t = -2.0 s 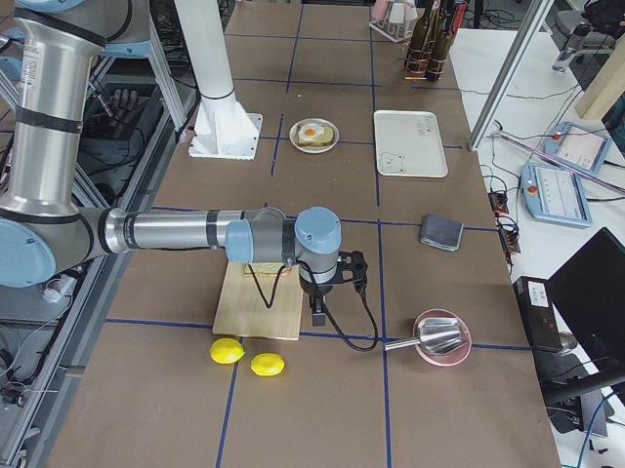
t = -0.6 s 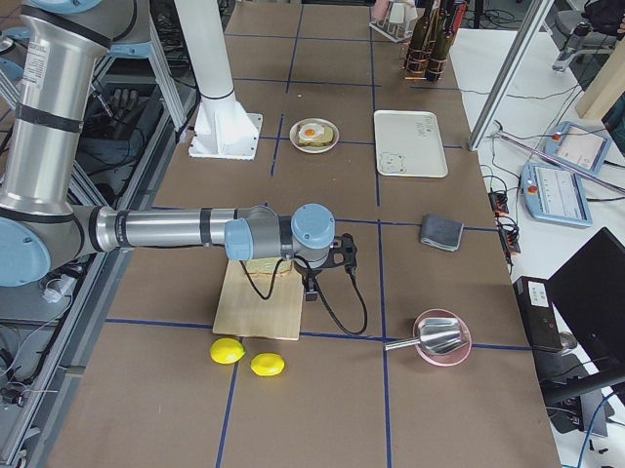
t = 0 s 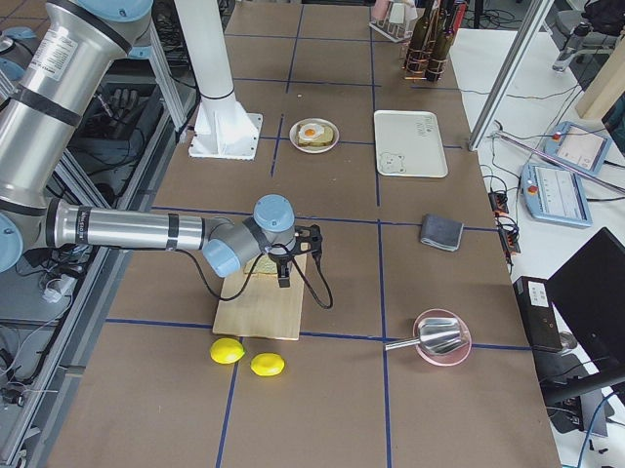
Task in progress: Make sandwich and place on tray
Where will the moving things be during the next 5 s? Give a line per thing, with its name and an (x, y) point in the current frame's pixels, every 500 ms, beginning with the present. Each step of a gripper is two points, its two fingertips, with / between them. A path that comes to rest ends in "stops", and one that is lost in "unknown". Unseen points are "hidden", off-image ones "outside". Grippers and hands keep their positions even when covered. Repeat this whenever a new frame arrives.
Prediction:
plain bread slice: (269, 262) (269, 262) (269, 262) (269, 262) (269, 262) (269, 257) (281, 222) (294, 184) (307, 148) (311, 140) (315, 132)
left gripper: (284, 288)/(285, 277) (276, 284)/(277, 273) (269, 282)/(271, 271) (267, 283)/(269, 273) (265, 284)/(267, 274) (266, 277)/(268, 267) (279, 240)/(281, 231) (293, 200)/(295, 191) (307, 161)/(308, 154) (311, 153)/(312, 145) (315, 144)/(316, 136)

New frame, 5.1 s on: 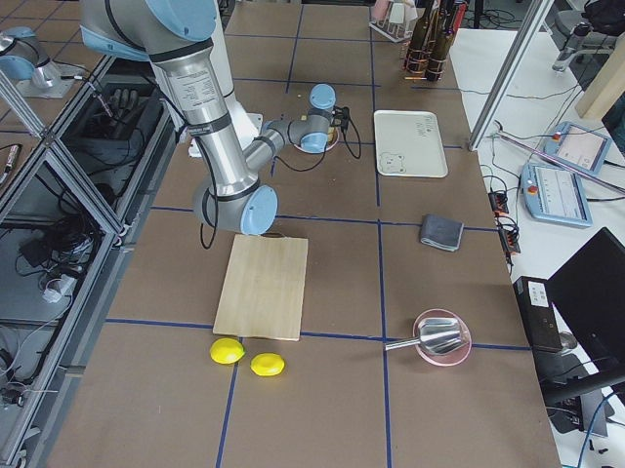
left gripper: (316, 142)/(317, 135) (316, 143)/(317, 133) (316, 148)/(317, 136) (314, 159)/(315, 148) (312, 170)/(313, 161) (311, 174)/(312, 165) stops
right gripper: outside outside outside outside (323, 80)/(323, 75) (315, 97)/(315, 92) (308, 114)/(308, 108) (309, 117)/(309, 111) (310, 119)/(310, 114) stops

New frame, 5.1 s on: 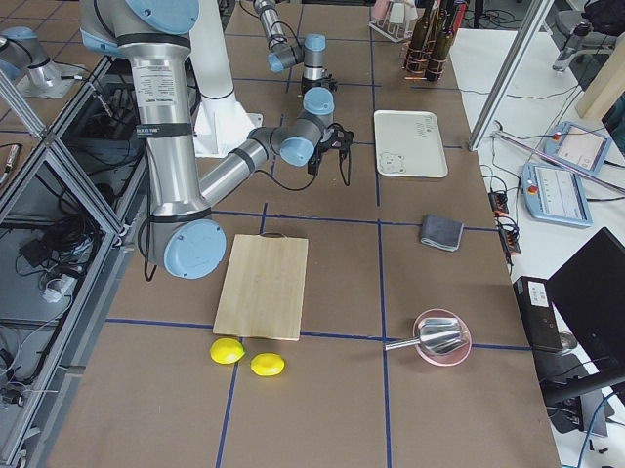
plain bread slice: hidden hidden (340, 124) (365, 125) (389, 127) (409, 128) stops
round white plate: (314, 136) (325, 133) (339, 132) (364, 133) (388, 134) (408, 136) stops
bread slice with fried egg: hidden hidden (339, 131) (363, 132) (387, 134) (407, 135) stops
left gripper: (311, 175)/(312, 166) (310, 174)/(311, 165) (309, 174)/(310, 165) (308, 175)/(309, 166) (307, 176)/(308, 167) (307, 179)/(308, 170) (309, 192)/(310, 184) (311, 206)/(312, 197) (313, 220)/(314, 211) (318, 246)/(319, 236) (324, 271)/(324, 262)
right gripper: (311, 123)/(311, 118) (316, 120)/(316, 116) (325, 119)/(326, 115) (346, 123)/(348, 119) (368, 127)/(370, 123) (383, 127)/(386, 123) (368, 114)/(371, 110) (354, 101)/(357, 97) (340, 89)/(343, 85) outside outside

